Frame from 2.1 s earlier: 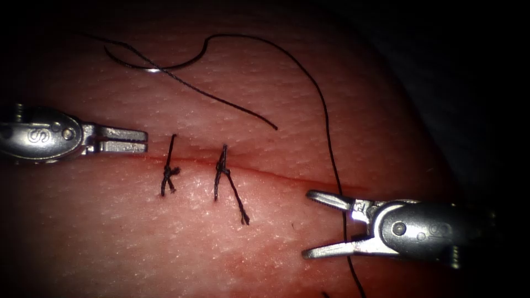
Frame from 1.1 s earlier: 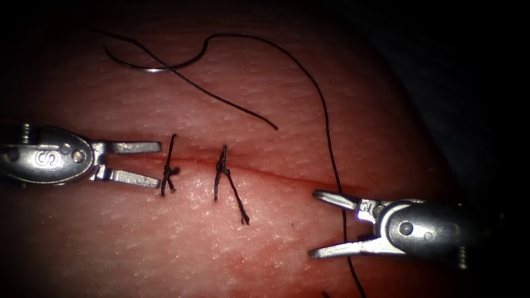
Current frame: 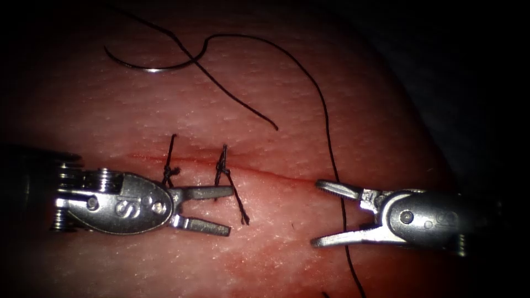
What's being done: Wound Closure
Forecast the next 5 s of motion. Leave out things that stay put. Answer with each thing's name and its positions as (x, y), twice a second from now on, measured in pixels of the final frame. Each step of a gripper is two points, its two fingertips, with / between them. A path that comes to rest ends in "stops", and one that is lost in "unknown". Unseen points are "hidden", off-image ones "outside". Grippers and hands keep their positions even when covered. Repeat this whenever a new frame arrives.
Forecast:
short black suture tail: (239, 205) (239, 205) (233, 205) (226, 205) (222, 206) (223, 208) (224, 209) (224, 209) (224, 212) hidden hidden
left gripper: (233, 191)/(229, 232) (254, 199)/(250, 241) (252, 200)/(249, 230) (250, 202)/(248, 220) (248, 203)/(246, 214) (246, 205)/(244, 216) (244, 206)/(242, 217) (244, 207)/(242, 218) (245, 211)/(243, 222) (240, 216)/(238, 227) (235, 222)/(233, 233)
right gripper: (316, 183)/(311, 243) (317, 185)/(312, 243) (302, 178)/(297, 235) (286, 171)/(282, 227) (261, 164)/(259, 220) (223, 159)/(224, 212) (192, 156)/(198, 206) (176, 156)/(188, 205) (172, 155)/(184, 204) (171, 169)/(178, 199) (170, 184)/(171, 194)

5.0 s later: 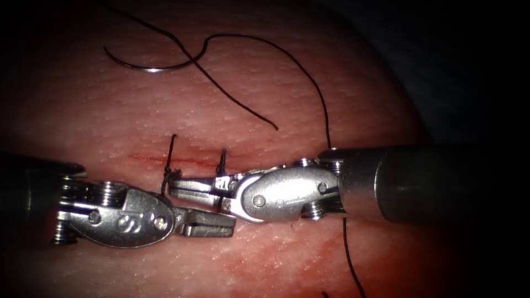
short black suture tail: hidden (156, 243) (44, 251) (26, 231) (24, 228) (22, 222) (23, 216) stops
long black thread: (190, 58) (184, 65) (174, 82) (160, 93) (154, 97) (149, 97) (177, 76) (194, 64) (191, 67) stops
left gripper: (235, 222)/(233, 233) (171, 255)/(168, 266) (55, 261)/(55, 272) (34, 212)/(36, 258) outside outside (132, 159)/(136, 227) (135, 134)/(138, 199) (134, 116)/(136, 181) (127, 113)/(129, 181) (122, 101)/(125, 171)
right gripper: (170, 184)/(171, 194) (221, 161)/(219, 219) (276, 160)/(270, 221) (283, 164)/(277, 226) (283, 162)/(277, 223) (285, 148)/(275, 210) (305, 135)/(296, 197) (331, 133)/(326, 196) (338, 134)/(334, 198) (334, 136)/(329, 199) (330, 138)/(325, 201)

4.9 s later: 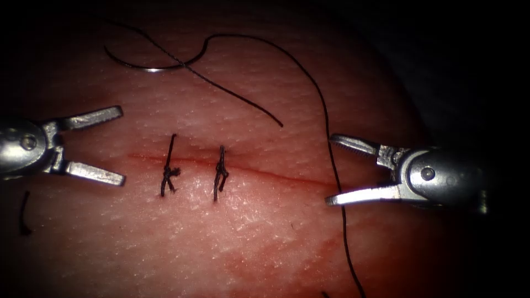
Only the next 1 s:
left gripper: (122, 111)/(124, 180) (124, 62)/(130, 135) (132, 38)/(142, 106)

